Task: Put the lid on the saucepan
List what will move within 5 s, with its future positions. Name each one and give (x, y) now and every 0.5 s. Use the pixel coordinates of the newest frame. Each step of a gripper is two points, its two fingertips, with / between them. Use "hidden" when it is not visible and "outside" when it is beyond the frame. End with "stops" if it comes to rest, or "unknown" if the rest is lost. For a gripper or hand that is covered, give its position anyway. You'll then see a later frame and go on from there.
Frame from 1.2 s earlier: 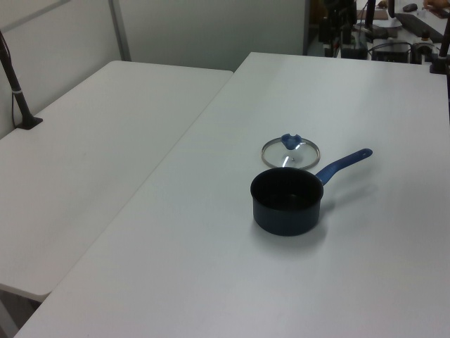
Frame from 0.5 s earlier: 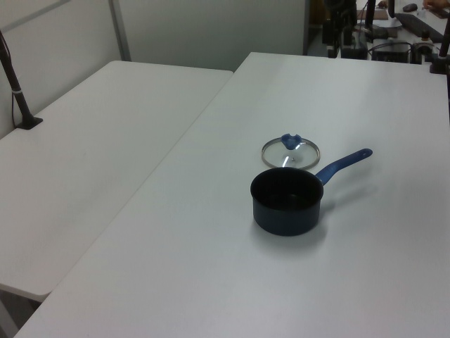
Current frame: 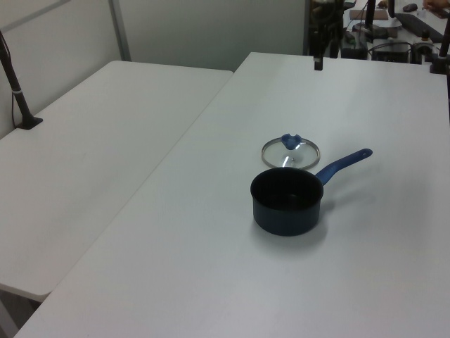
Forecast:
glass lid with blue knob: (290, 153) (290, 153) (290, 153) (290, 153) (290, 153) (291, 153) (294, 153) (299, 136) (298, 117) (289, 130) (287, 158)
gripper: (332, 60)/(318, 72) (312, 86)/(299, 98) (299, 108)/(288, 122) (296, 124)/(288, 139) (291, 135)/(286, 149) (291, 138)/(290, 148) (291, 138)/(290, 148) (300, 122)/(298, 131) (300, 96)/(297, 105) (290, 111)/(287, 122) (285, 139)/(284, 151)

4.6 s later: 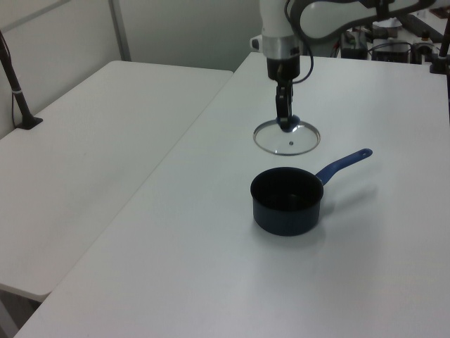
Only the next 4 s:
glass lid with blue knob: (287, 137) (286, 165) (283, 183) (281, 188) stops
gripper: (288, 118)/(285, 129) (285, 145)/(284, 158) (281, 164)/(280, 178) (280, 167)/(280, 181) (282, 169)/(282, 183) (283, 167)/(283, 183) (282, 140)/(277, 160) (311, 75)/(300, 89) (330, 56)/(318, 68)

